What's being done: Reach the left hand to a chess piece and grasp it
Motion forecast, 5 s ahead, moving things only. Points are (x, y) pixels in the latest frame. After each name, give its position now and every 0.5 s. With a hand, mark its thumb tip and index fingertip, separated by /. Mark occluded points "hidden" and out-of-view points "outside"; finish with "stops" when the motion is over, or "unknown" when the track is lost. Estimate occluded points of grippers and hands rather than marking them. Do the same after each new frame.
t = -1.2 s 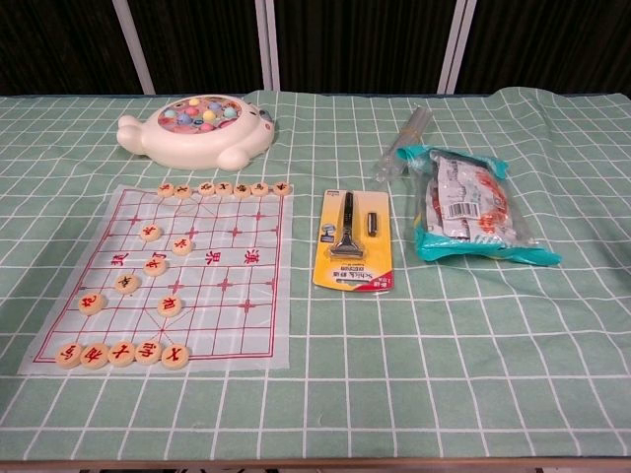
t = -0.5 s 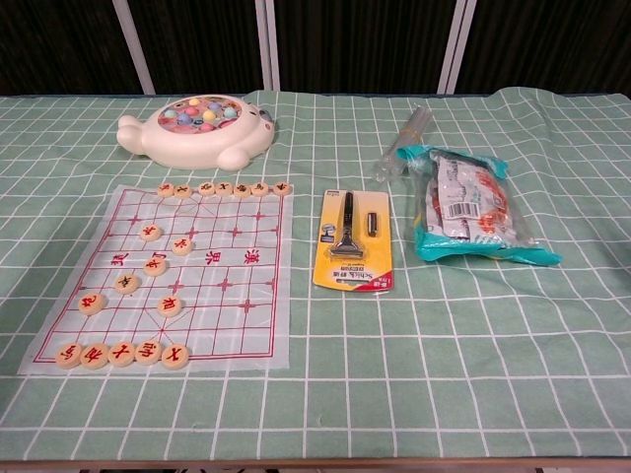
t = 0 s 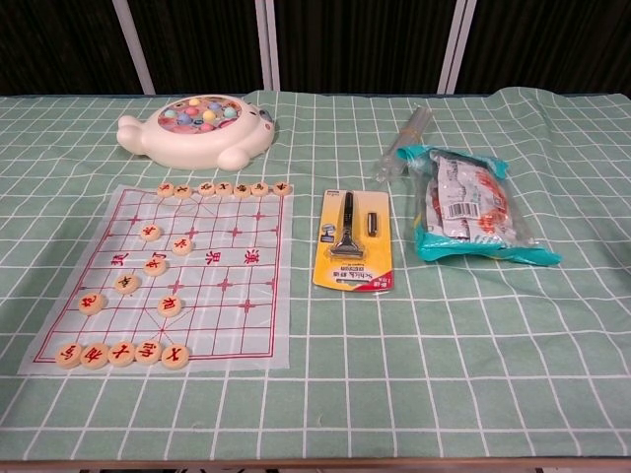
round wooden chess piece: (150, 233) (150, 233) (150, 233) (150, 233) (150, 233) (150, 233) (150, 233) (150, 233) (151, 233) (152, 222) (151, 213)
left hand with orange fingertips: outside outside (72, 215)/(95, 165) (95, 216)/(112, 177) (107, 222)/(121, 189) (128, 232)/(139, 204) (145, 237)/(154, 216) (146, 239)/(153, 221) (149, 242)/(156, 225) (150, 231)/(157, 213) (150, 222)/(156, 204)

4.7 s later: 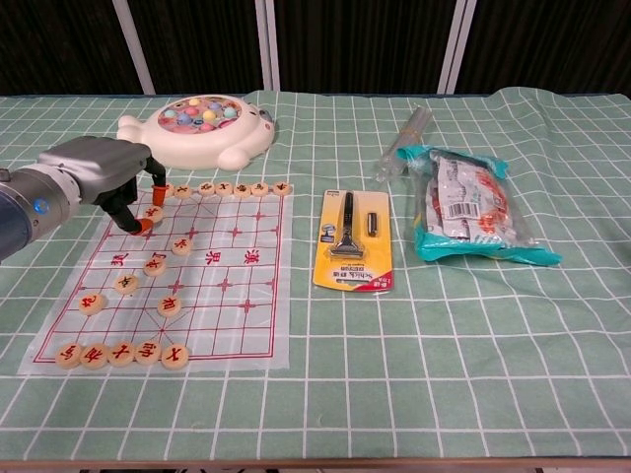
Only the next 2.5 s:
left hand with orange fingertips: (151, 223)/(158, 205) (149, 221)/(155, 204) (150, 224)/(156, 206) (151, 225)/(157, 203) (137, 192)/(146, 158) outside

